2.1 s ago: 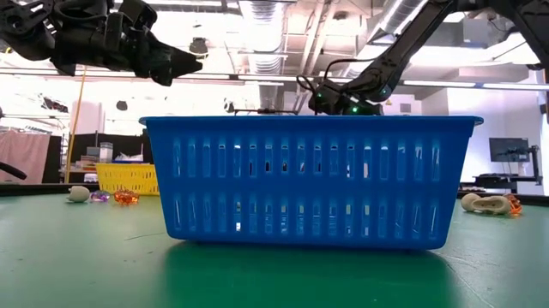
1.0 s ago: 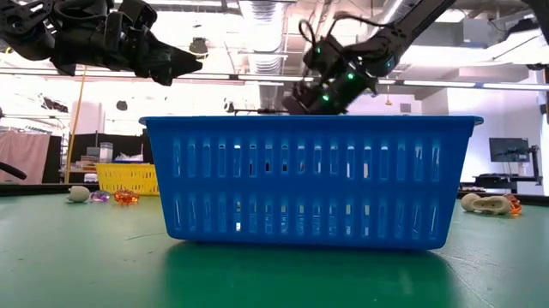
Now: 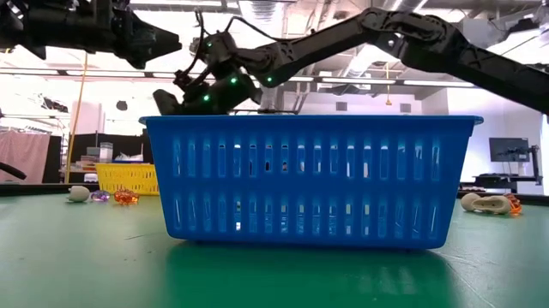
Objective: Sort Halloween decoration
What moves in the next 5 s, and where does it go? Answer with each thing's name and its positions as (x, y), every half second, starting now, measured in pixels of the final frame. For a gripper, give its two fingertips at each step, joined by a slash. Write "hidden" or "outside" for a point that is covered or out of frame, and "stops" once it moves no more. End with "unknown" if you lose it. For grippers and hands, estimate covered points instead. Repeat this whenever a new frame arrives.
small white toy skull: hidden hidden hidden hidden hidden hidden hidden hidden hidden (250, 16) (274, 72)
robot's left gripper: (182, 45)/(179, 38) (182, 48)/(179, 41) (184, 64)/(181, 58) (203, 88)/(200, 82) (244, 105)/(238, 96) (253, 175)/(246, 175) (239, 199)/(232, 200) (235, 205)/(232, 206) (281, 118)/(278, 115) outside (298, 65)/(281, 51)
robot's right gripper: (159, 132)/(166, 134) (225, 93)/(232, 97) (320, 59)/(310, 75) (366, 107)/(362, 119) (387, 100)/(380, 110) (394, 109)/(386, 117) (389, 103)/(381, 112) (387, 101)/(379, 110) (384, 97)/(376, 106) (366, 98)/(360, 107) (361, 96)/(356, 108)

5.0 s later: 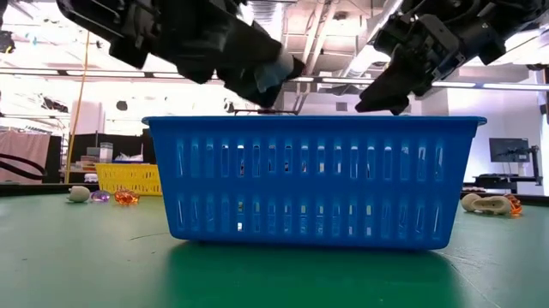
small white toy skull: (274, 72) (314, 213) (353, 216) stops
translucent orange pumpkin: (124, 197) (124, 197) (124, 197) (124, 197) (124, 197) (124, 197) (125, 197) hidden (295, 45) (405, 47) hidden
robot's left gripper: (298, 65)/(281, 51) (294, 87)/(261, 65) (227, 97)/(204, 90) (170, 155)/(162, 153) (153, 173)/(143, 171) (127, 202)/(119, 203) (130, 199)/(124, 200) (163, 152)/(161, 151) (268, 48)/(266, 46) (509, 19)/(507, 14) outside
robot's right gripper: (361, 96)/(356, 108) (361, 95)/(357, 108) (353, 82)/(348, 94) (349, 81)/(343, 90) (349, 94)/(344, 102) (345, 102)/(340, 109) (344, 101)/(339, 109) (344, 102)/(339, 109) (351, 96)/(346, 104) (384, 84)/(380, 94) (397, 81)/(394, 90)

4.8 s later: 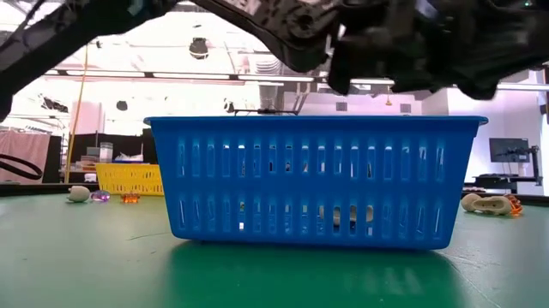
robot's left gripper: outside outside outside (346, 49)/(336, 42) (253, 60)/(253, 59) (228, 59)/(228, 58) (212, 72)/(212, 71) (206, 72)/(206, 71) (211, 86)/(209, 84) (205, 89)/(204, 86) (204, 92)/(202, 89)
robot's right gripper: (394, 80)/(391, 89) (393, 83)/(393, 92) (393, 85)/(393, 93) (389, 86)/(391, 93) (378, 70)/(379, 79) (371, 14)/(367, 32) (349, 31)/(346, 50) (387, 130)/(397, 132) (392, 180)/(406, 179) (393, 200)/(408, 198) (389, 191)/(393, 191)

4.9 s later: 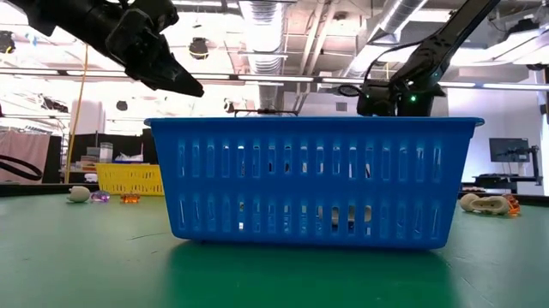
robot's right gripper: (392, 196)/(398, 195) (356, 143)/(357, 143) (417, 146)/(420, 147) (449, 178)/(458, 177) (440, 184)/(455, 179) (455, 179)/(461, 172) (474, 187)/(471, 182) (470, 197)/(466, 194) (470, 196)/(468, 194) (450, 179)/(448, 178) (386, 133)/(384, 137)

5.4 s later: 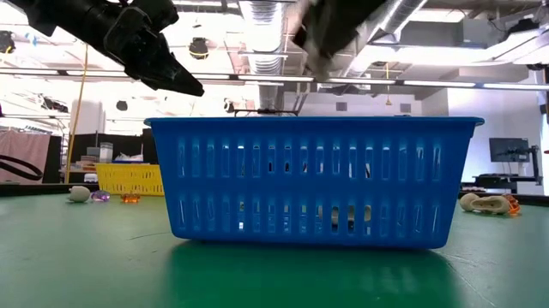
small white toy skull: (319, 62) (279, 202) (276, 208) (273, 215) stops
robot's left gripper: (204, 92)/(202, 88) (203, 93)/(201, 88) (196, 104)/(193, 100) (193, 109)/(190, 106) (152, 148)/(148, 148) (25, 13)/outside outside outside outside outside outside
robot's right gripper: (318, 54)/(307, 69) (286, 107)/(274, 123) (358, 41)/(337, 61) (279, 106)/(279, 109) (275, 127)/(276, 129) (278, 124)/(277, 126) (266, 106)/(268, 113) (268, 102)/(268, 109) (268, 102)/(268, 109) (275, 107)/(274, 113) (335, 52)/(329, 68)

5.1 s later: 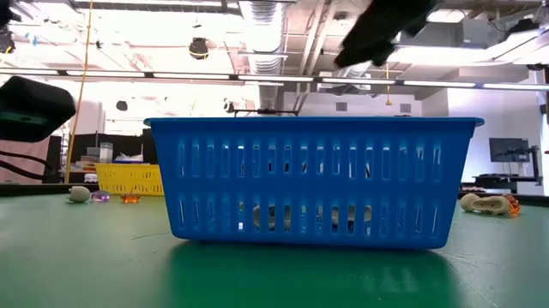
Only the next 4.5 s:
robot's left gripper: outside outside outside outside outside (342, 37)/(334, 42) (237, 27)/(238, 20) outside outside outside
robot's right gripper: (348, 45)/(340, 62) (412, 4)/(397, 24) (394, 24)/(388, 32) (409, 23)/(406, 33) (409, 27)/(406, 36) (405, 50)/(402, 54) (433, 107)/(429, 111) (448, 159)/(455, 159) (456, 183)/(460, 180) (469, 197)/(471, 193)

